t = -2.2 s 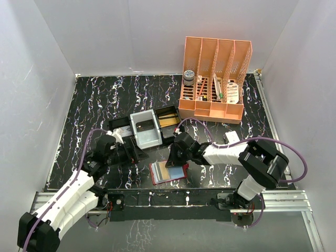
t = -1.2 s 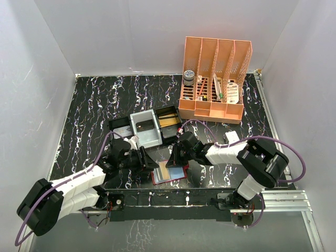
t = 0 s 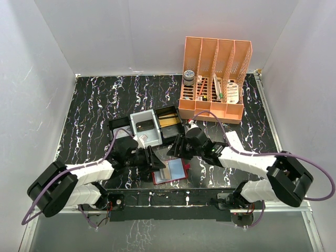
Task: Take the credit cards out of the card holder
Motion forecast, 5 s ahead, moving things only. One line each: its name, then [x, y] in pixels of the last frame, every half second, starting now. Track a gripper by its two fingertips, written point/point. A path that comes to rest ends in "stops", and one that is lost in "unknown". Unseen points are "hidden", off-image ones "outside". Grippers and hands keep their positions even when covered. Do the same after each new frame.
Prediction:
orange credit card: [166, 171] [174, 170] [176, 170] [176, 170] [176, 170] [176, 170] [175, 169] [174, 169] [171, 169] stops
robot's left gripper: [162, 168]/[165, 167] [173, 166]/[180, 163] [166, 162]/[173, 159] [163, 165]/[170, 161] [166, 168]/[173, 165] [168, 169]/[173, 166] [169, 170]/[171, 169] [171, 168]/[171, 168] [168, 169]/[168, 169] stops
robot's right gripper: [168, 153]/[174, 155] [182, 150]/[188, 153] [179, 154]/[181, 155] [175, 164]/[177, 165] [177, 164]/[179, 164] [177, 165]/[179, 165] [177, 165]/[178, 165] [177, 165]/[178, 165] [177, 165]/[178, 165] [173, 162]/[176, 163] [173, 166]/[175, 166]

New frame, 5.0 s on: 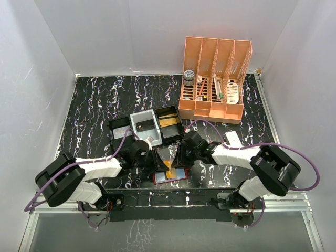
orange credit card: [171, 169] [171, 169] [171, 169] [170, 169] [170, 169] [168, 169] [166, 167] [161, 161] [158, 155] [159, 152] [159, 150]
robot's left gripper: [168, 170]/[169, 169] [169, 170]/[170, 169] [169, 170]/[169, 170] [169, 170]/[169, 170] [168, 170]/[168, 170] [168, 170]/[168, 170] [165, 168]/[165, 168] [161, 165]/[161, 165] [156, 155]/[156, 155] stops
robot's right gripper: [173, 166]/[175, 166] [173, 166]/[175, 166] [173, 166]/[175, 166] [172, 165]/[176, 166] [170, 163]/[174, 164] [171, 166]/[174, 166] [168, 158]/[177, 160] [172, 152]/[183, 155] [175, 150]/[185, 154] [174, 149]/[184, 153] [173, 146]/[182, 149]

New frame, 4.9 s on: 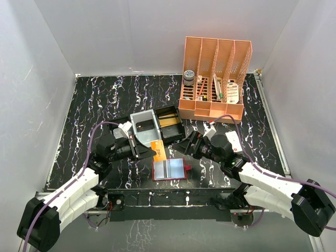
robot's right gripper: [173, 146]/[182, 149] [171, 146]/[179, 149] [166, 148]/[170, 149] [163, 149]/[165, 150] [163, 150]/[163, 150] stops

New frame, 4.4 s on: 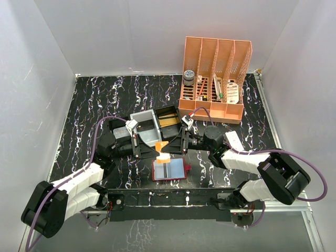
orange credit card: [163, 152] [164, 151] [165, 149] [169, 147] [173, 142] [177, 138] [177, 123] [177, 120] [168, 121] hidden hidden
robot's left gripper: [159, 154]/[159, 154] [159, 152]/[159, 152] [149, 146]/[155, 144] [133, 145]/[146, 142] [118, 144]/[134, 139] [116, 145]/[132, 141] [118, 141]/[135, 138] [117, 141]/[133, 138] [116, 141]/[132, 140] [108, 139]/[125, 136] [106, 138]/[124, 135]
robot's right gripper: [162, 149]/[162, 150] [162, 150]/[162, 150] [164, 149]/[164, 149] [170, 148]/[170, 148] [174, 142]/[174, 142] [180, 139]/[180, 139] [178, 120]/[178, 120] [178, 120]/[178, 120] [172, 122]/[172, 122] [170, 125]/[170, 125] [168, 116]/[168, 116]

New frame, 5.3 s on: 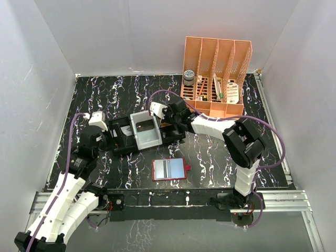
robot's left gripper: [108, 138]/[126, 136] [110, 138]/[127, 136] [110, 138]/[127, 136] [113, 138]/[130, 136] [113, 138]/[130, 137] [114, 139]/[130, 137] [114, 139]/[131, 137] [115, 140]/[132, 138] [115, 140]/[131, 138] [121, 152]/[136, 146] [130, 157]/[142, 150]
robot's right gripper: [167, 116]/[167, 116] [166, 116]/[166, 116] [166, 121]/[167, 118] [164, 120]/[167, 114] [162, 124]/[165, 123] [167, 129]/[170, 128] [164, 124]/[169, 122] [164, 124]/[170, 122] [163, 103]/[176, 99] [173, 121]/[186, 121] [173, 150]/[180, 154]

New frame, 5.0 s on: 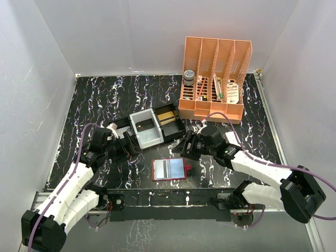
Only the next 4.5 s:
pale card with dark stripe: [161, 170] [161, 170] [161, 170] [161, 170] [161, 170] [161, 170] [162, 170] [164, 170] [166, 170] [169, 170]
robot's left gripper: [130, 157]/[142, 150] [135, 160]/[143, 156] [150, 171]/[156, 168] [158, 169]/[161, 168] [158, 171]/[161, 169] [157, 172]/[159, 171] [158, 172]/[159, 172] [158, 172]/[159, 172] [158, 172]/[159, 172] [157, 168]/[161, 167]
robot's right gripper: [173, 150]/[180, 154] [176, 160]/[179, 162] [169, 165]/[172, 167] [166, 166]/[168, 167] [167, 166]/[168, 167] [166, 167]/[167, 168] [168, 167]/[168, 167] [170, 167]/[170, 167] [174, 168]/[174, 168] [175, 168]/[175, 168]

